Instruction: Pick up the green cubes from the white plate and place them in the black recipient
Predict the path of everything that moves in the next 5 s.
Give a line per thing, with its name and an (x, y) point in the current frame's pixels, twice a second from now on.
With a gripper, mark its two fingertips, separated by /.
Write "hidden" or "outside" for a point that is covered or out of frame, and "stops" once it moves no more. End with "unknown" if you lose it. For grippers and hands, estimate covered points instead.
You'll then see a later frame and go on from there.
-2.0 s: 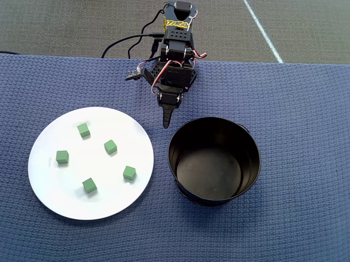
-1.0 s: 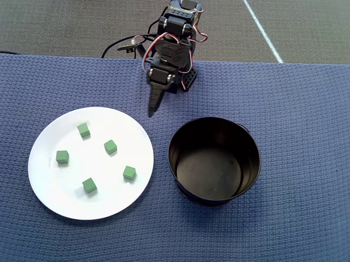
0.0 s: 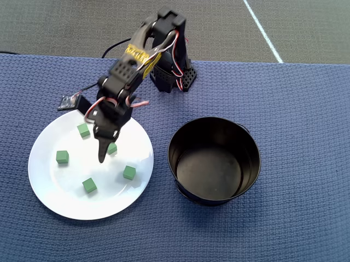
green cube: (129, 173) (129, 173) (129, 173) (129, 173) (127, 169) (161, 144) (192, 163) (193, 178) (187, 180) stops
gripper: (106, 147)/(103, 158) (128, 159)/(120, 168) (132, 166)/(127, 177) (129, 167)/(125, 178) (128, 167)/(127, 169) (148, 135)/(147, 137) (210, 148)/(210, 150) (190, 143)/(193, 165) (119, 140)/(123, 162) (109, 140)/(121, 159) (111, 140)/(124, 159)

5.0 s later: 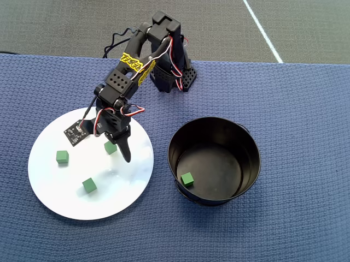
green cube: (110, 147) (110, 147) (110, 147) (105, 145) (137, 138) (195, 148) (205, 165) (203, 160) stops
gripper: (111, 140)/(124, 159) (108, 141)/(120, 159) (109, 141)/(118, 156) (105, 144)/(106, 145) (112, 127)/(111, 128) (201, 147)/(202, 149) (198, 139)/(208, 159) (119, 139)/(125, 156) (99, 157)/(111, 174) (91, 166)/(105, 182) (85, 174)/(95, 189)

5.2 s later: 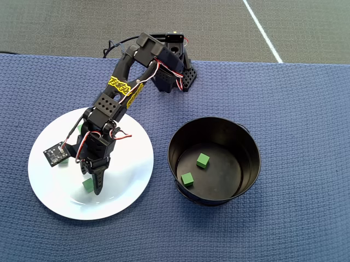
green cube: (90, 186) (90, 186) (90, 186) (92, 165) (95, 139) (181, 144) (219, 165) stops
gripper: (84, 177)/(92, 191) (83, 181)/(91, 194) (88, 183)/(96, 194) (90, 181)/(91, 183) (96, 140)/(96, 142) (186, 145)/(186, 146) (218, 137)/(232, 149) (125, 133)/(123, 148) (84, 128)/(91, 149) (73, 124)/(84, 143) (72, 121)/(82, 139)

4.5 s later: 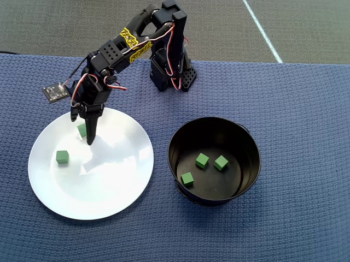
green cube: (84, 130) (84, 130) (84, 130) (84, 130) (81, 127) (88, 121) (139, 124) (198, 152) (203, 174) stops
gripper: (73, 124)/(84, 143) (72, 121)/(82, 139) (76, 124)/(86, 142) (78, 127)/(87, 144) (78, 127)/(79, 129) (74, 115)/(74, 117) (135, 129)/(135, 130) (204, 143)/(204, 145) (184, 136)/(196, 150) (81, 135)/(91, 157) (71, 142)/(83, 164)

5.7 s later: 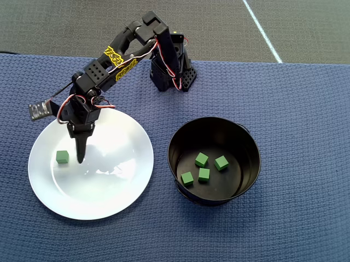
green cube: (62, 157) (62, 157) (62, 157) (62, 157) (62, 157) (62, 157) (59, 156) (60, 157) (77, 158) (126, 153) (185, 144)
gripper: (71, 140)/(76, 160) (47, 130)/(67, 149) (42, 144)/(66, 161) (42, 152)/(69, 166) (48, 156)/(75, 168) (52, 157)/(74, 166) (52, 158)/(57, 160) (54, 160)/(56, 161) (66, 160)/(68, 161) (117, 158)/(118, 160) (191, 146)/(192, 148)

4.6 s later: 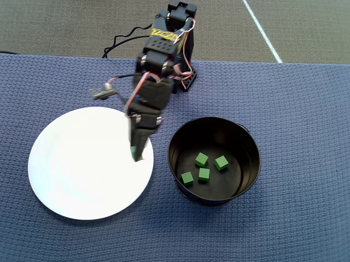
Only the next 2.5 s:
green cube: (187, 179) (187, 179) (189, 184) stops
green cube: (137, 152) (197, 142) (192, 160) (190, 167) stops
gripper: (132, 156)/(132, 157) (195, 145)/(196, 146) (190, 145)/(191, 149) (186, 132)/(187, 138) (165, 114)/(165, 114) (163, 114)/(163, 114)

